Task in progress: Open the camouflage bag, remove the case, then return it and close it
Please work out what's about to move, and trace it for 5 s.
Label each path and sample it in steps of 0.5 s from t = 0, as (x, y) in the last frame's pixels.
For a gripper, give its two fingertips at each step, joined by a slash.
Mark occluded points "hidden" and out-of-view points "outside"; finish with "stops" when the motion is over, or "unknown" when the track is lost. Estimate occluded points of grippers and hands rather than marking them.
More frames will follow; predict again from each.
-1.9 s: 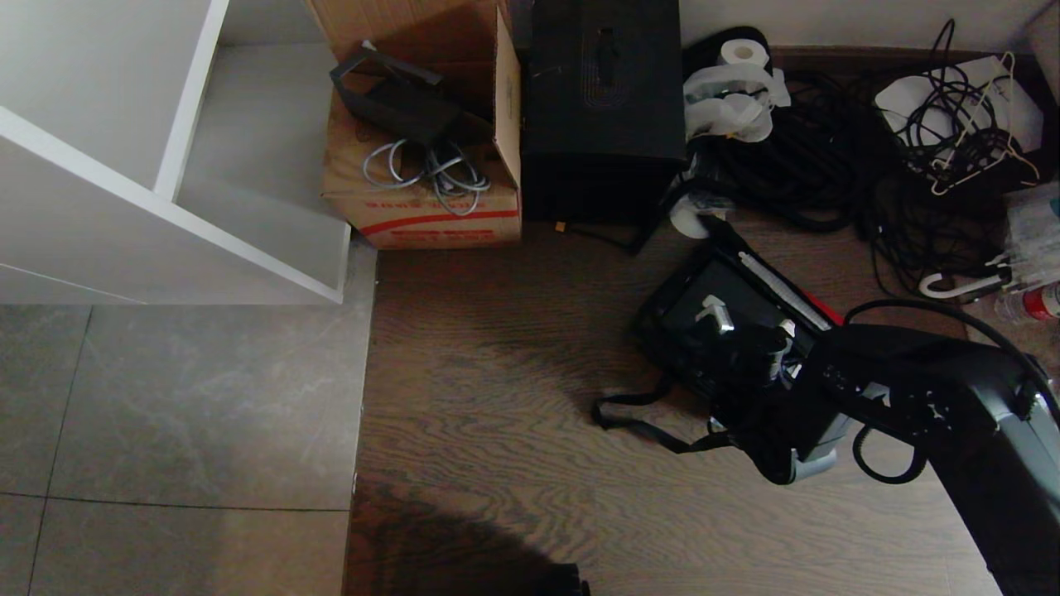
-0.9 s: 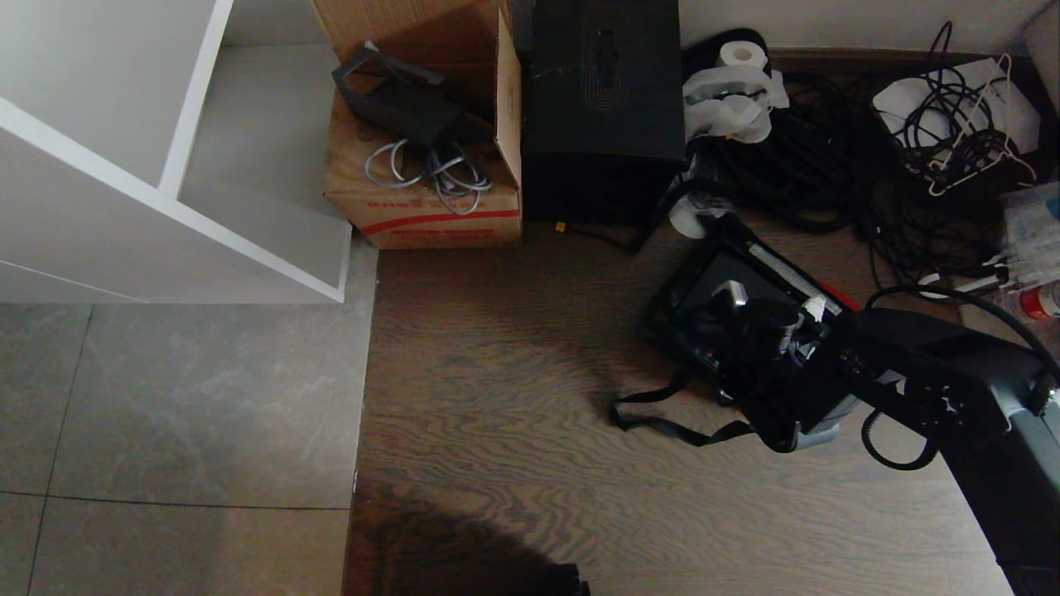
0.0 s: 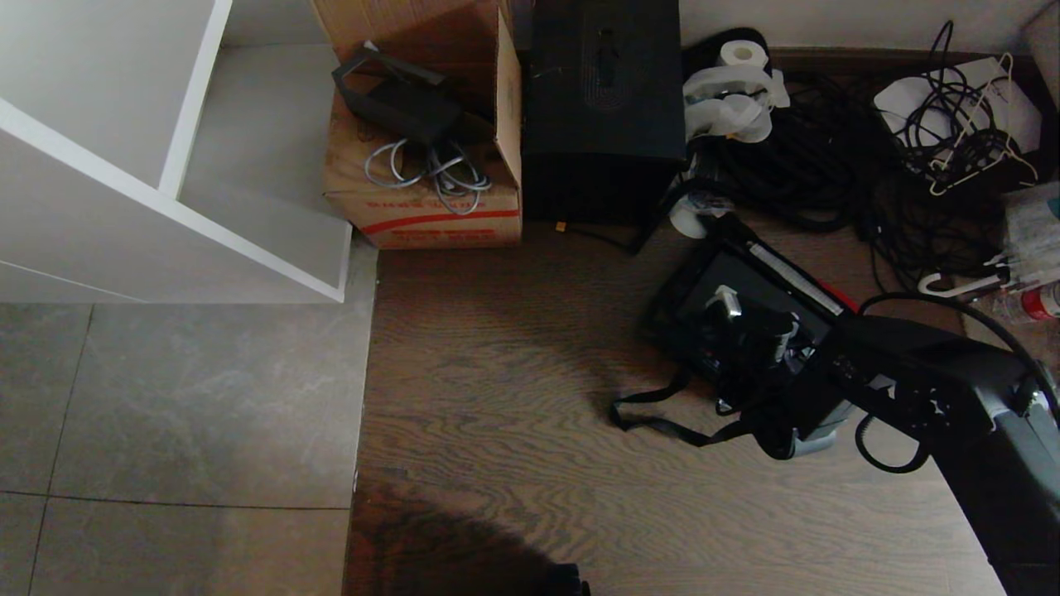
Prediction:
dark bag with red lining: (752, 334) (746, 356) (743, 358) (752, 349) (762, 343) (764, 349) (741, 355) (714, 363) (697, 363) (695, 344) (690, 343)
black case with handle: (755, 339) (748, 361) (744, 363) (754, 353) (764, 344) (766, 350) (742, 358) (714, 366) (698, 367) (700, 345) (698, 341)
robot's right gripper: (792, 340)/(795, 338) (774, 367)/(777, 365) (766, 369)/(774, 362) (784, 347)/(810, 329) (810, 335)/(851, 307) (819, 338)/(838, 326) (785, 344)/(791, 340) (739, 348)/(744, 345) (728, 343)/(734, 340) (744, 308)/(750, 304) (747, 293)/(754, 289)

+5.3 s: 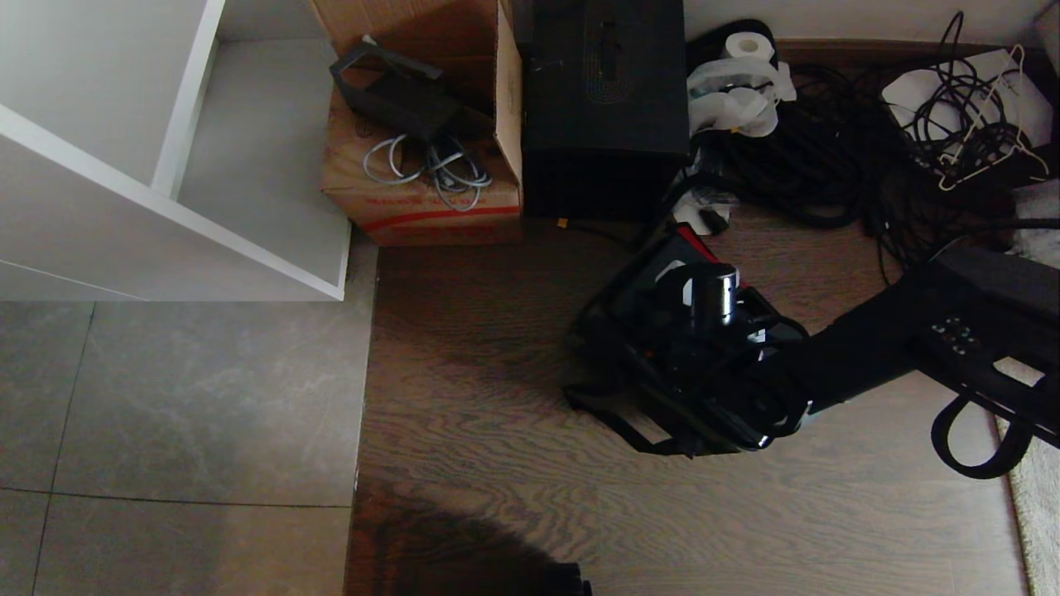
dark bag with red lining: (687, 343) (688, 344) (685, 344) (694, 343) (693, 340) (688, 343) (683, 348) (690, 344) (696, 336) (699, 326) (703, 317)
black case with handle: (697, 339) (693, 346) (687, 347) (699, 343) (704, 337) (692, 344) (685, 351) (690, 347) (695, 335) (703, 318) (718, 298)
robot's right gripper: (748, 298)/(755, 293) (734, 315)/(740, 311) (726, 326)/(732, 323) (746, 312)/(752, 308) (758, 301)/(765, 297) (729, 313)/(736, 309) (714, 326)/(720, 323) (719, 321)/(726, 318) (735, 304)/(742, 300) (744, 279)/(752, 275) (753, 252)/(761, 248)

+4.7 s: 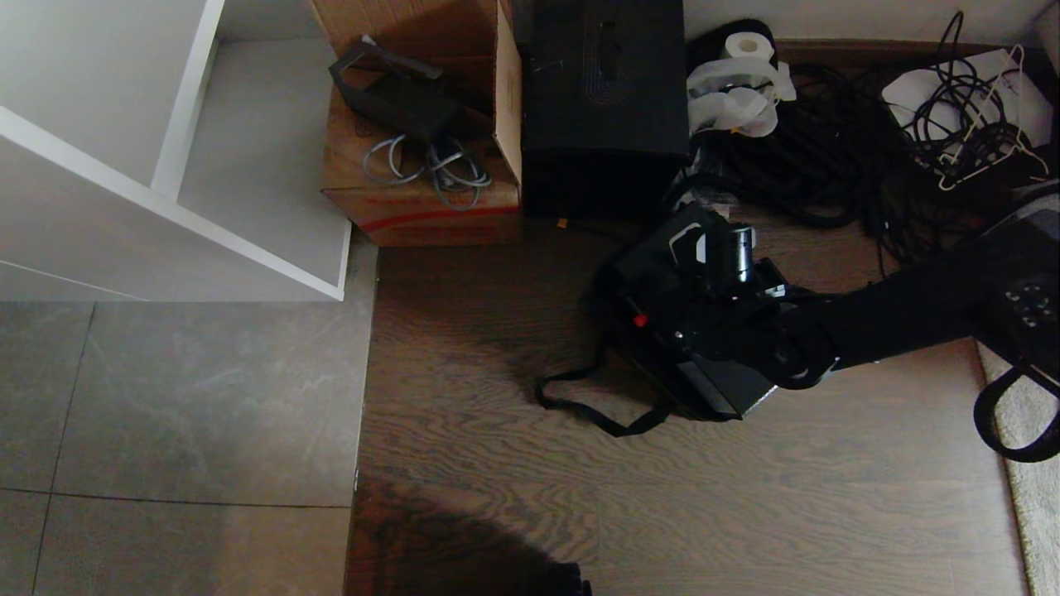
dark bag with red lining: (701, 323) (704, 314) (709, 309) (714, 306) (716, 304) (723, 301) (739, 299) (747, 300) (745, 302) (717, 316) (643, 355)
black case with handle: (707, 311) (723, 292) (741, 278) (773, 267) (812, 253) (852, 242) (888, 236) (913, 231) (911, 245) (863, 285) (784, 329)
robot's right gripper: (747, 271)/(755, 267) (758, 244)/(767, 240) (780, 223)/(789, 217) (812, 215)/(822, 210) (860, 201)/(871, 196) (918, 194)/(929, 189) (967, 186)/(978, 180) (1001, 171)/(1012, 165) (1003, 184)/(1015, 179) (929, 243)/(938, 239) (827, 291)/(835, 287)

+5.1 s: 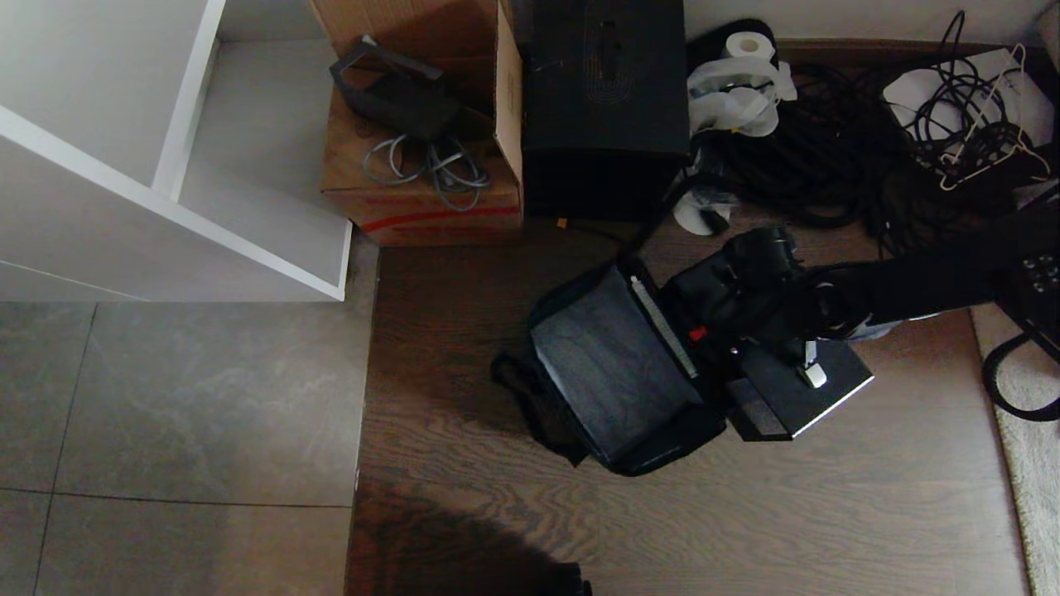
black case with handle: (764, 341) (789, 338) (798, 339) stops
robot's right gripper: (811, 300)/(819, 296) (827, 302)/(835, 298) (849, 310)/(857, 307) (849, 329)/(865, 322) (788, 373)/(833, 350) (779, 372)/(829, 346) (873, 383)/(875, 382) (1002, 455)/(1005, 454) outside (1055, 589)/(1057, 589) outside

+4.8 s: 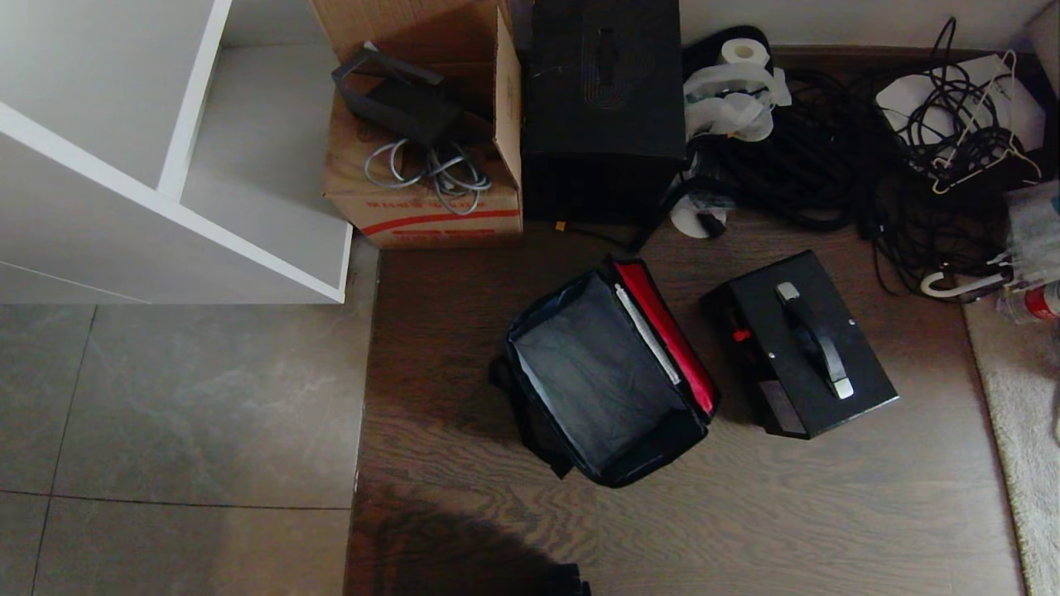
robot's right gripper: outside outside (1056, 594)/(1058, 594) outside outside outside outside outside outside outside outside

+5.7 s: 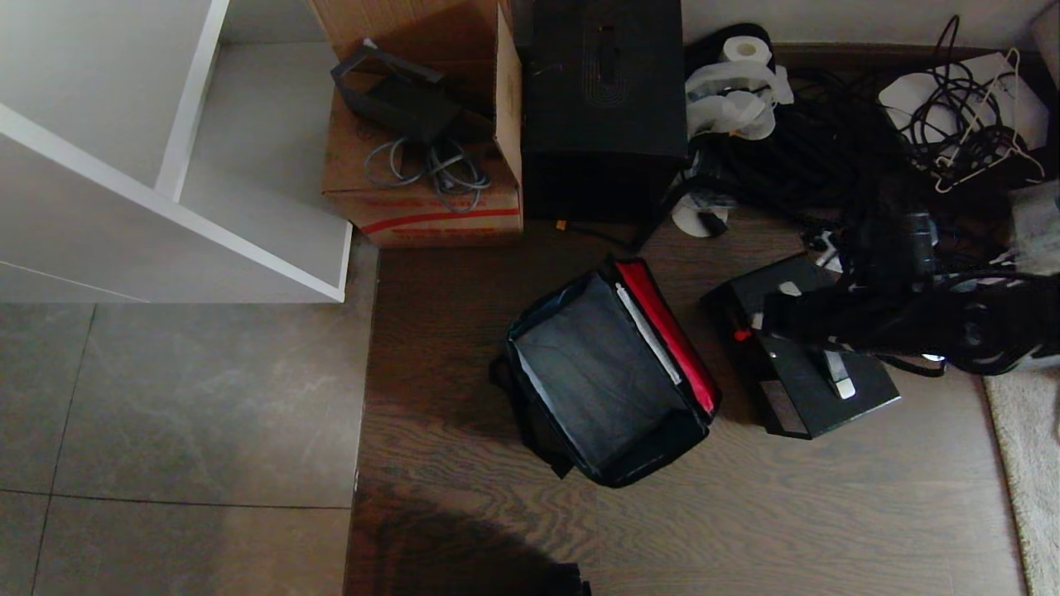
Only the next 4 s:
robot's right gripper: (757, 309)/(759, 309) (732, 301)/(765, 300) (796, 332)/(854, 306) (854, 348)/(932, 318) (810, 335)/(886, 311) (797, 331)/(869, 308) (808, 313)/(879, 287) (854, 304)/(927, 276) (873, 318)/(942, 287)

